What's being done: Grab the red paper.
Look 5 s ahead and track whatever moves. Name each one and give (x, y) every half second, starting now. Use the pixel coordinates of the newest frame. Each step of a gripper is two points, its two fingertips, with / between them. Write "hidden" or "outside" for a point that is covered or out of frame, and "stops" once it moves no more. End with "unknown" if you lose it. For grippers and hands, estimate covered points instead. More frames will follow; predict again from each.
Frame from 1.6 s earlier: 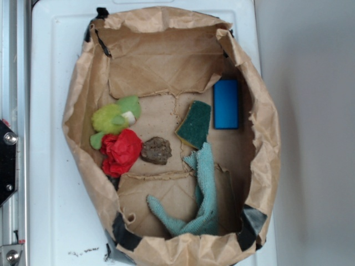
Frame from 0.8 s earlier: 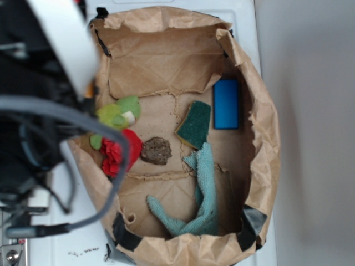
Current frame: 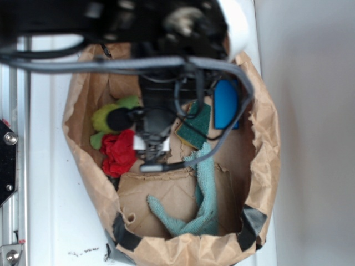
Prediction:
crumpled red paper: (120, 152) (120, 152) (120, 152) (120, 152) (120, 152) (120, 152) (120, 152) (121, 152) (123, 152) (124, 153) (128, 150)
robot's right gripper: (165, 72)/(161, 129) (167, 68)/(166, 123) (171, 68)/(168, 122) (181, 60)/(174, 110) (164, 58)/(153, 108) (134, 68)/(117, 118) (136, 67)/(120, 118) (134, 78)/(116, 127) (133, 99)/(118, 147) (134, 112)/(119, 160) (140, 114)/(126, 161)

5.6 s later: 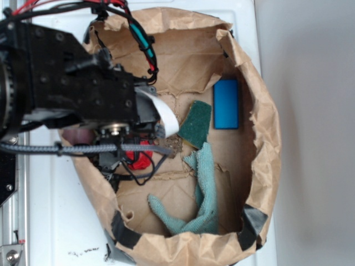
crumpled red paper: (134, 148) (136, 146) (138, 144) (138, 145) (139, 145) (140, 142) (140, 142) (142, 139) (145, 136) (148, 134) (151, 136)
brown rock: (168, 145) (168, 144) (169, 143) (169, 143) (170, 142) (171, 140) (171, 140) (171, 139) (172, 138) (174, 138) (177, 138)
green and yellow sponge: (195, 125) (196, 125) (197, 125) (197, 125) (198, 125) (198, 125) (198, 125) (199, 125) (200, 125) (203, 124) (207, 124)
robot's right gripper: (136, 121)/(128, 152) (134, 129)/(131, 144) (134, 130)/(131, 143) (135, 127)/(130, 149) (139, 109)/(132, 157) (140, 105)/(135, 155) (141, 105)/(135, 155) (141, 122)/(133, 170) (141, 138)/(133, 185) (139, 146)/(132, 183) (142, 151)/(137, 178)

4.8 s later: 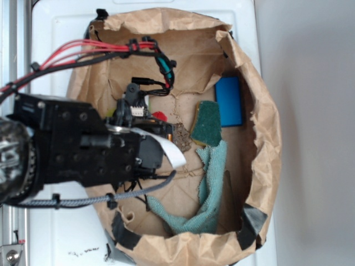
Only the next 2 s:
crumpled red paper: (150, 134) (153, 144) (157, 172) (157, 183) (156, 180)
robot's right gripper: (141, 150)/(136, 180) (146, 155)/(143, 180) (153, 168)/(151, 191) (155, 170)/(153, 193) (151, 170)/(149, 195)

